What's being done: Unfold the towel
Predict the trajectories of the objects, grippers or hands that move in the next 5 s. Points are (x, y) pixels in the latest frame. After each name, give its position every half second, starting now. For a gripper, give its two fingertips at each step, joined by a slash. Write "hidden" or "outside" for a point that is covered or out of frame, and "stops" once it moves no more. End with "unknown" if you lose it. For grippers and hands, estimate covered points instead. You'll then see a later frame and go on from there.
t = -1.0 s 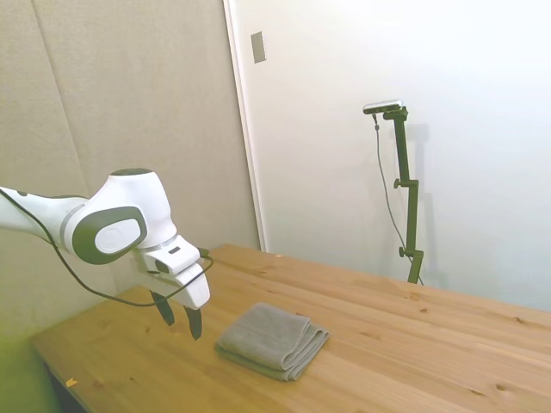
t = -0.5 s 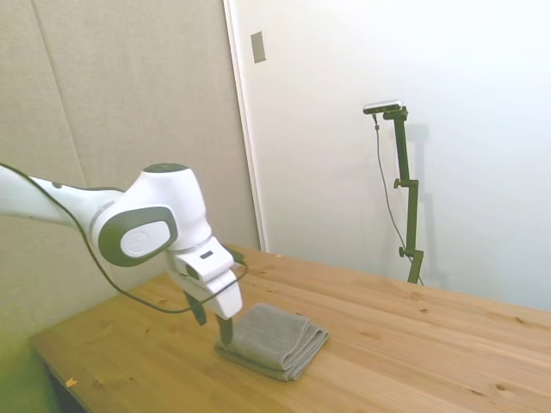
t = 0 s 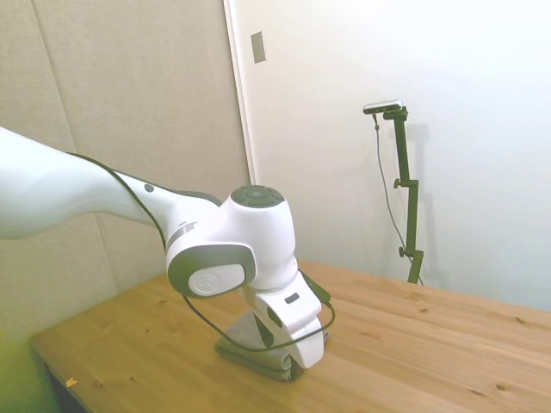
gray towel: (272, 342) (272, 342) (272, 342) (272, 342) (271, 342) (271, 341) (270, 339) (265, 329) (256, 324) (253, 327) (251, 331)
gripper: (296, 374)/(271, 344) (296, 377)/(271, 345) (287, 368)/(261, 337) (287, 367)/(261, 338) (285, 367)/(262, 341) (279, 355)/(271, 345) (274, 337)/(273, 337) (251, 291)/(251, 291) (212, 279)/(212, 279) (188, 290)/(188, 290) (190, 286)/(183, 287)

